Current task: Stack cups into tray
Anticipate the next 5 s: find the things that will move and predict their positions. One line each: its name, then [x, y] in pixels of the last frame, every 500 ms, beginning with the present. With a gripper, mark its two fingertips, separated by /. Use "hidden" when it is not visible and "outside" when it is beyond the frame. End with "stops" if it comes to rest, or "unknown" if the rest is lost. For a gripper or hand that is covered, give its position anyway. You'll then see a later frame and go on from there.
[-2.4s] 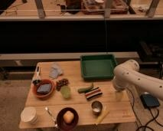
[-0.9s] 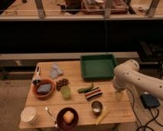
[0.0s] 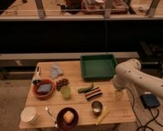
small metal cup: [97, 108] [97, 108] [97, 108] [97, 108] [97, 107] [97, 107] [96, 107] [96, 106] [95, 101] [94, 97] [93, 97]
green cucumber: [86, 89] [86, 89] [86, 89] [86, 89] [86, 89] [86, 89] [86, 89] [86, 89] [85, 84] [85, 81] [85, 81]
robot's right gripper: [116, 99]/[110, 82] [107, 98]/[100, 81] [107, 98]/[100, 81] [100, 105]/[95, 88] [97, 105]/[93, 88] [97, 105]/[94, 88] [98, 105]/[94, 88] [98, 105]/[94, 87] [99, 102]/[94, 85] [97, 104]/[93, 87] [97, 103]/[93, 86]

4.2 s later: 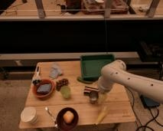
small metal cup: [94, 97] [94, 97] [94, 97] [94, 97] [94, 98] [93, 99] [92, 100] [89, 97] [77, 87] [66, 83] [65, 84]
robot's right gripper: [99, 102]/[94, 84] [97, 104]/[93, 87] [98, 101]/[93, 84] [98, 105]/[94, 87] [98, 110]/[93, 92] [96, 112]/[91, 94] [92, 108]/[89, 101] [89, 101]/[88, 100] [77, 92]/[77, 91] [67, 87]/[67, 86] [65, 88]/[65, 87]

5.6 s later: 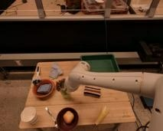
small metal cup: [65, 87] [66, 90] [66, 92] [66, 94] [66, 94] [67, 93] [69, 92] [63, 92] [57, 94] [51, 97] [37, 101]
green plastic cup: [66, 94] [66, 94] [66, 95] [66, 95] [66, 95] [67, 95] [69, 94] [63, 94] [56, 96] [51, 99] [37, 103]
robot's right gripper: [67, 94]/[62, 85] [70, 98]/[60, 83] [69, 99]/[60, 84] [71, 99]/[63, 85] [71, 99]/[64, 87] [71, 101]/[64, 89] [70, 98]/[67, 94] [66, 95]/[66, 94] [55, 101]/[54, 101] [55, 102]/[54, 101] [41, 108]/[40, 107]

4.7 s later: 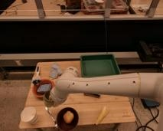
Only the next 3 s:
small metal cup: [49, 98] [29, 103] [19, 106] [23, 107] [24, 109] [29, 114] [31, 117]
green plastic cup: [49, 100] [29, 105] [19, 108] [23, 109] [24, 111] [28, 115] [31, 118]
robot's right gripper: [51, 104]/[51, 103] [31, 110]/[30, 109] [19, 112]/[17, 112] [26, 113]/[24, 112] [31, 116]/[20, 112] [38, 117]/[18, 108] [37, 117]/[17, 107]

